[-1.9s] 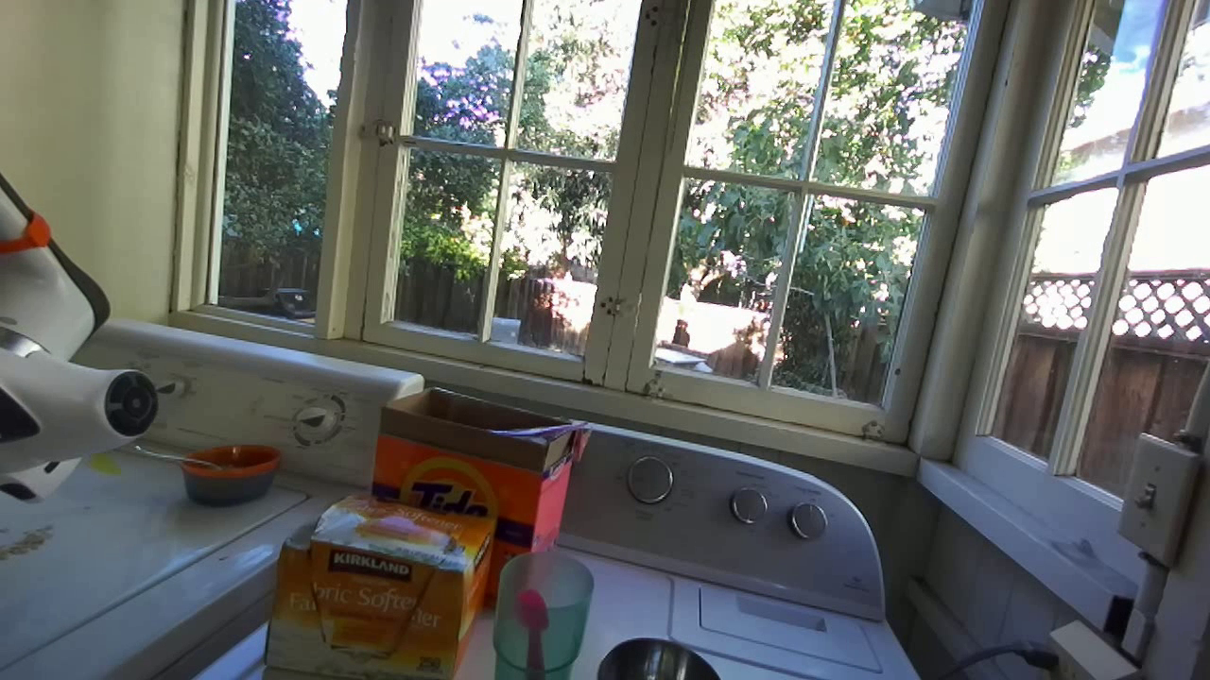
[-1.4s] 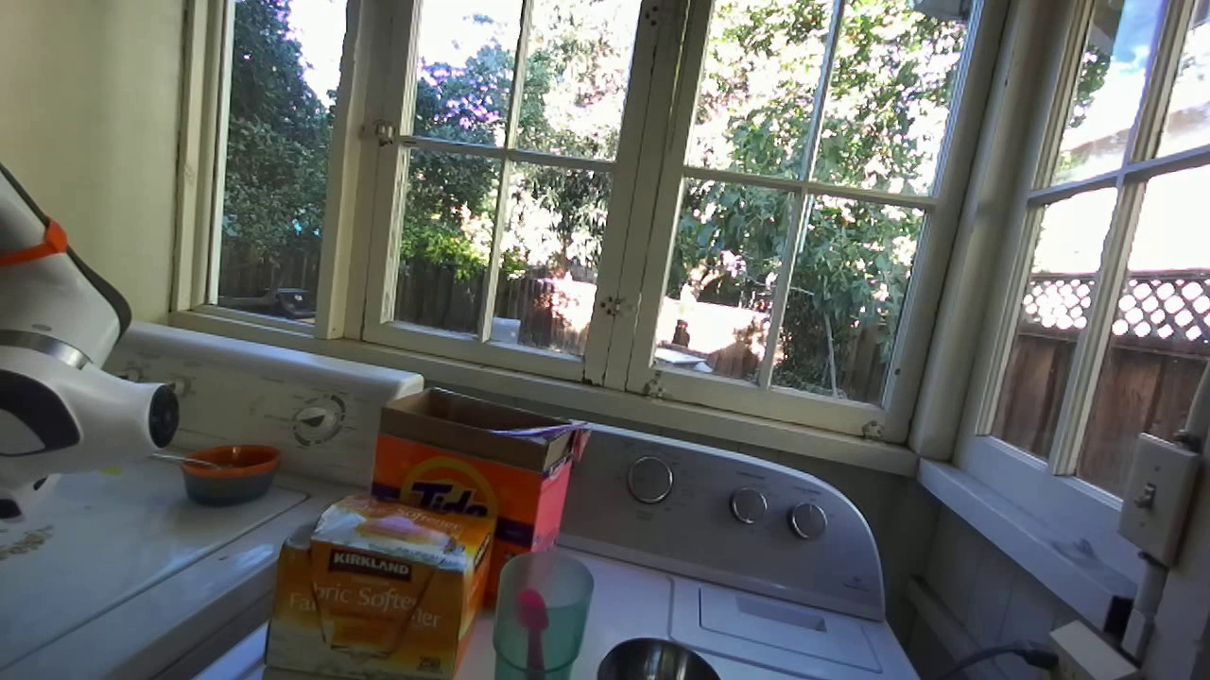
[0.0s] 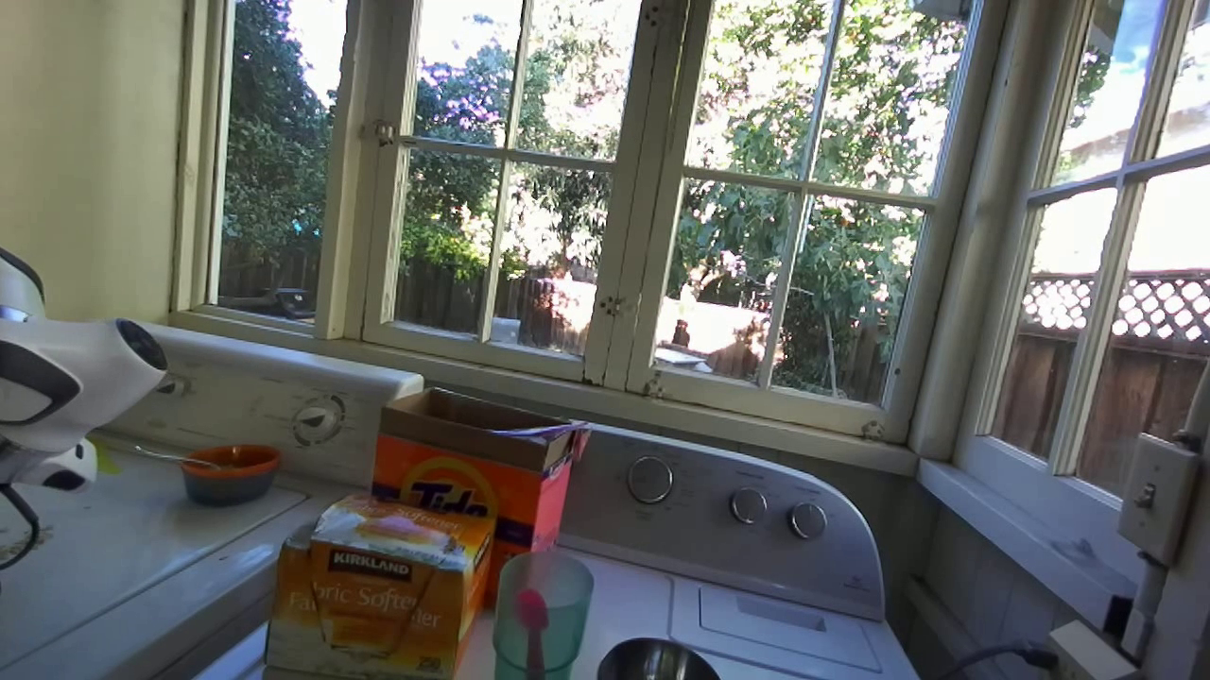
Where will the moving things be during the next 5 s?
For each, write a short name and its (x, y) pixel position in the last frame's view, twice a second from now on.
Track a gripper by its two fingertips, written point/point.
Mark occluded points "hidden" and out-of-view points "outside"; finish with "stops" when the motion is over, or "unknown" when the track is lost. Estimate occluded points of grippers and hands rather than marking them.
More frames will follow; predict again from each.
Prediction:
white paper towel: hidden hidden hidden (25, 496) (32, 479) (63, 449) (86, 439) (86, 447) (76, 467) (80, 496) (83, 499)
gripper: outside outside outside outside outside (30, 461)/(30, 460) (68, 449)/(67, 449) (66, 458)/(62, 446) (49, 490)/(39, 443) (41, 529)/(9, 486) (88, 516)/(45, 499)

